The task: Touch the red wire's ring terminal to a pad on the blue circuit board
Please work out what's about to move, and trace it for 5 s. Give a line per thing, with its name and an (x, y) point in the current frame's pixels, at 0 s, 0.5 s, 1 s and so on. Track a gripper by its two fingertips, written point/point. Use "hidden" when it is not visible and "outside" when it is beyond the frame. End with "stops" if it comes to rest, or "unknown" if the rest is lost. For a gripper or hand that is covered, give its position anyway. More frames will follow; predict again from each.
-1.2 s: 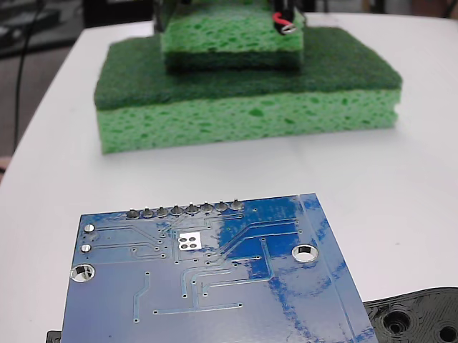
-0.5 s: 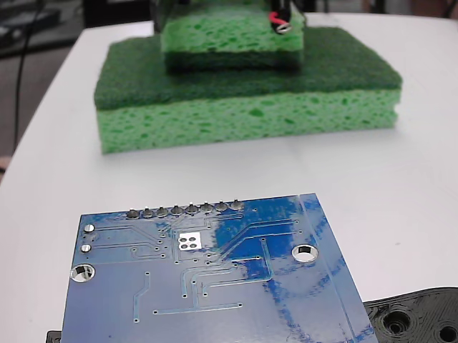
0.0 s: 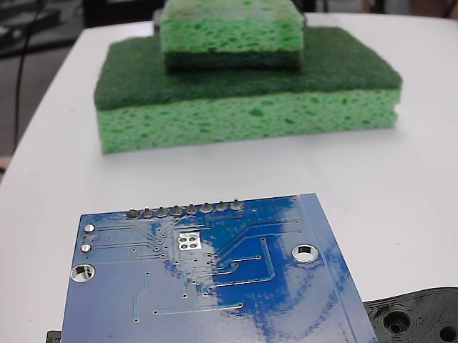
red wire with ring terminal: hidden hidden hidden (183, 156) (183, 182) (183, 199) (183, 200) (186, 108) hidden hidden hidden
black gripper: outside outside outside (12, 126)/(196, 119) (14, 146)/(194, 141) (16, 160)/(194, 154) (18, 164)/(195, 156) (14, 99)/(200, 87) outside outside outside

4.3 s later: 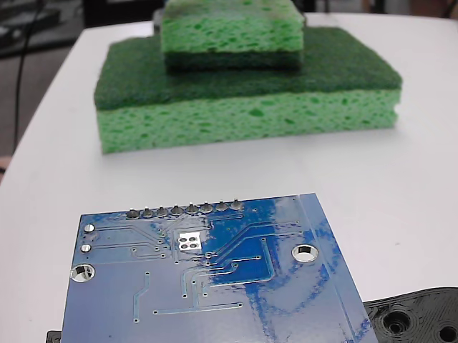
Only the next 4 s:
red wire with ring terminal: hidden hidden (270, 25) (272, 25) (274, 25) (277, 24) stops

